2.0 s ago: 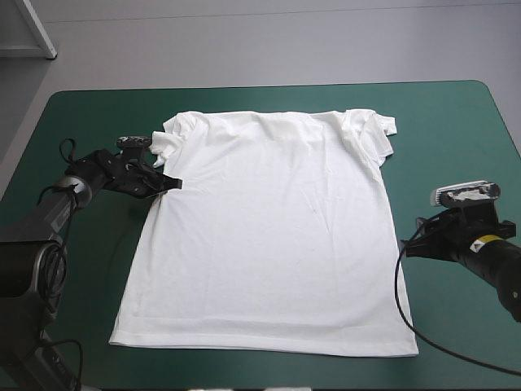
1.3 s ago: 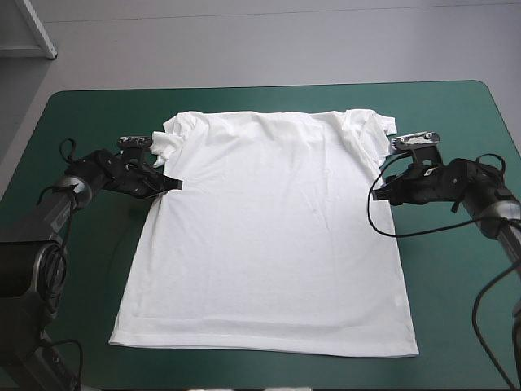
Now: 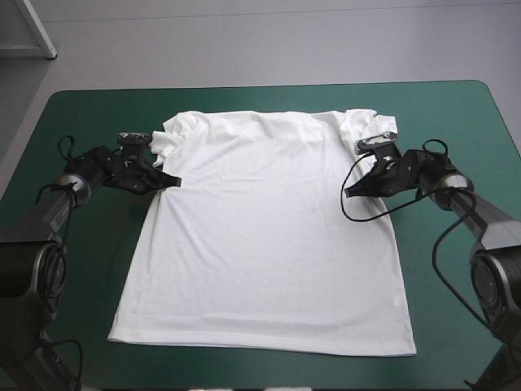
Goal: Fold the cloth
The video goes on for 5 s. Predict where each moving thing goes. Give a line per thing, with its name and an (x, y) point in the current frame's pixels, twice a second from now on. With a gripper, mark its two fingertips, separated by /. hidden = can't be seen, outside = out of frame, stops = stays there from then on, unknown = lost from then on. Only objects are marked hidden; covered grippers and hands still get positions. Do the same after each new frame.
white T-shirt: (266, 233) (267, 163) (266, 109) (269, 106) (262, 95) (269, 149) (270, 186) (271, 218) (272, 242) stops
left gripper: (162, 189)/(160, 187) (147, 101)/(146, 99) (133, 44)/(131, 41) (144, 49)/(142, 46) (136, 41)/(135, 37) (146, 121)/(145, 117) (145, 206)/(143, 203) (142, 260)/(141, 257) (139, 295)/(138, 293) (140, 298)/(136, 294) (143, 253)/(125, 244)
right gripper: (364, 191)/(366, 187) (381, 99)/(383, 96) (399, 42)/(401, 39) (391, 38)/(394, 34) (385, 35)/(387, 32) (385, 133)/(387, 129) (392, 224)/(394, 221) (395, 275)/(398, 272) (397, 305)/(400, 301) (397, 298)/(406, 288) (427, 192)/(446, 160)

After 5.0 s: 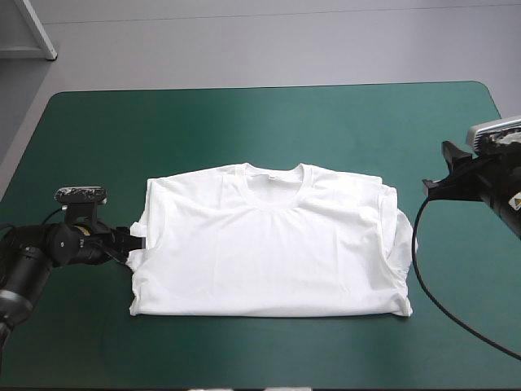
left gripper: (143, 253)/(125, 244) (142, 249)/(126, 243) (133, 250)/(124, 242) (136, 249)/(132, 245) (134, 241)/(132, 239) (154, 244)/(152, 241) (178, 250)/(174, 244) (192, 251)/(185, 242) (186, 258)/(178, 247) (163, 290)/(153, 276) (150, 312)/(137, 299)
right gripper: (427, 191)/(446, 160) (427, 198)/(445, 167) (426, 200)/(445, 169) (425, 200)/(443, 169) (425, 200)/(443, 169) (424, 200)/(442, 169) (423, 201)/(441, 170) (423, 204)/(440, 175) (414, 231)/(429, 206) (401, 277)/(415, 259) (398, 299)/(413, 281)

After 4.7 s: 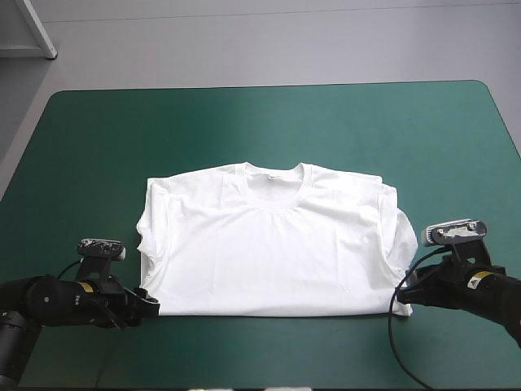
white T-shirt: (273, 244) (273, 244) (273, 244) (273, 244) (273, 244) (273, 244) (272, 241) (271, 237) (272, 213) (273, 206) (271, 204)
left gripper: (151, 314)/(141, 300) (149, 310)/(134, 298) (147, 310)/(135, 301) (145, 310)/(138, 305) (143, 310)/(141, 308) (143, 310)/(141, 308) (136, 293)/(133, 291) (127, 271)/(125, 268) (139, 206)/(137, 202) (156, 180)/(154, 177) (174, 175)/(168, 170)
right gripper: (399, 298)/(414, 281) (397, 300)/(412, 282) (395, 305)/(410, 288) (393, 311)/(408, 296) (393, 315)/(405, 305) (398, 311)/(401, 307) (407, 295)/(409, 292) (416, 277)/(418, 273) (404, 214)/(407, 211) (386, 176)/(389, 173) (394, 165)/(404, 158)

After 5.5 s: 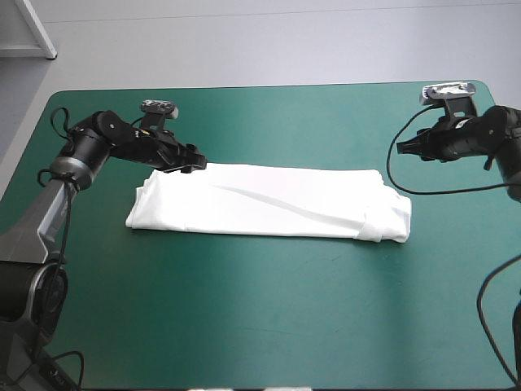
white T-shirt: (269, 202) (269, 202) (268, 202) (267, 202) (264, 202) (260, 200) (246, 198) (229, 196) (210, 196) (199, 198) (196, 204)
left gripper: (194, 170)/(184, 162) (257, 198)/(253, 194) (260, 203)/(258, 201) (261, 204)/(259, 201) (261, 204)/(259, 201) (261, 204)/(259, 201) (222, 185)/(220, 183) (160, 156)/(158, 153) (137, 161)/(135, 159) (134, 164)/(132, 161) (135, 165)/(133, 163)
right gripper: (403, 154)/(420, 142) (413, 190)/(429, 178) (397, 206)/(408, 193) (376, 213)/(382, 201) (368, 208)/(371, 202) (364, 190)/(365, 187) (331, 175)/(332, 172) (283, 165)/(284, 161) (212, 174)/(213, 170) (174, 189)/(176, 185) (167, 198)/(177, 189)

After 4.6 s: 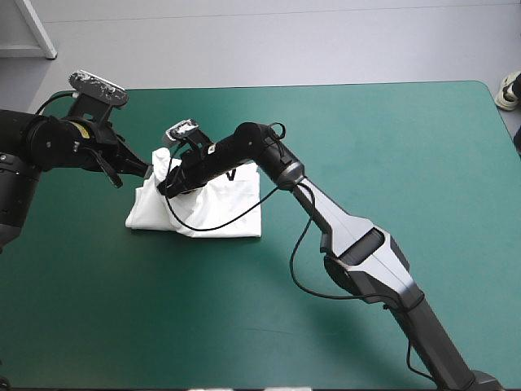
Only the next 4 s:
white T-shirt: (198, 199) (195, 204) (195, 204) (195, 204) (197, 204) (283, 189) (364, 180) (414, 195) (419, 199)
right gripper: (170, 191)/(172, 187) (167, 199)/(178, 189) (226, 172)/(238, 163) (244, 182)/(252, 176) (254, 200)/(257, 196) (336, 179)/(339, 176) (417, 170)/(419, 167) (472, 198)/(475, 192) (475, 204)/(481, 193)

